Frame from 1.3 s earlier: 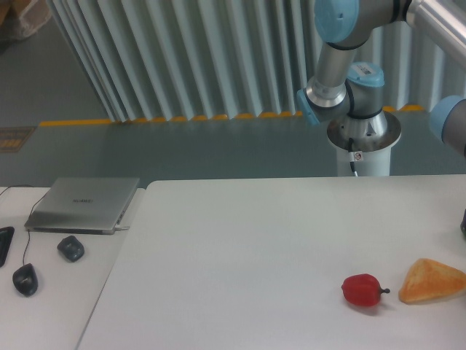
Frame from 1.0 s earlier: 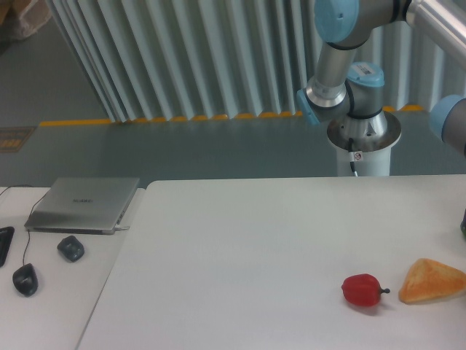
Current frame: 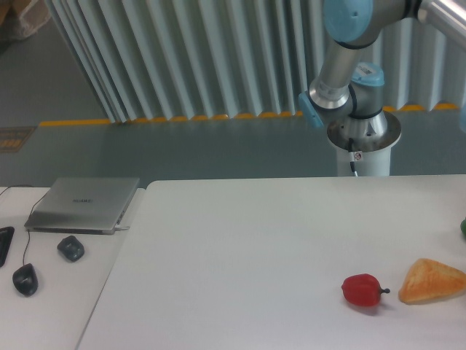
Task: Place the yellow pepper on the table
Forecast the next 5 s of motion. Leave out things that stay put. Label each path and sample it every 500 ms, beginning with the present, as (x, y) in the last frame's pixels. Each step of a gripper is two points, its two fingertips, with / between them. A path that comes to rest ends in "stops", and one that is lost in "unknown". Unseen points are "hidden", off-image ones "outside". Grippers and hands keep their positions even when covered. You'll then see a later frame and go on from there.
yellow pepper: hidden hidden hidden hidden hidden hidden hidden hidden (421, 235) (401, 238) (374, 241)
gripper: outside outside outside outside outside outside outside outside (452, 233)/(441, 224) (395, 234)/(388, 223) (387, 250)/(369, 224)

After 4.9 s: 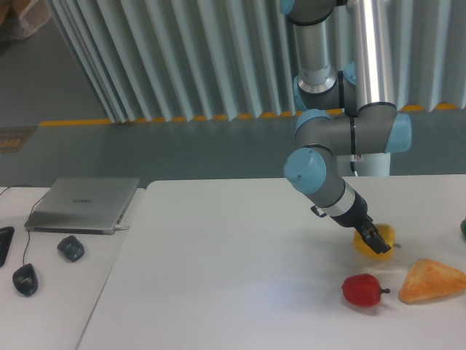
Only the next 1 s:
gripper: (386, 250)/(370, 226) (396, 241)/(378, 215) (458, 244)/(422, 218)

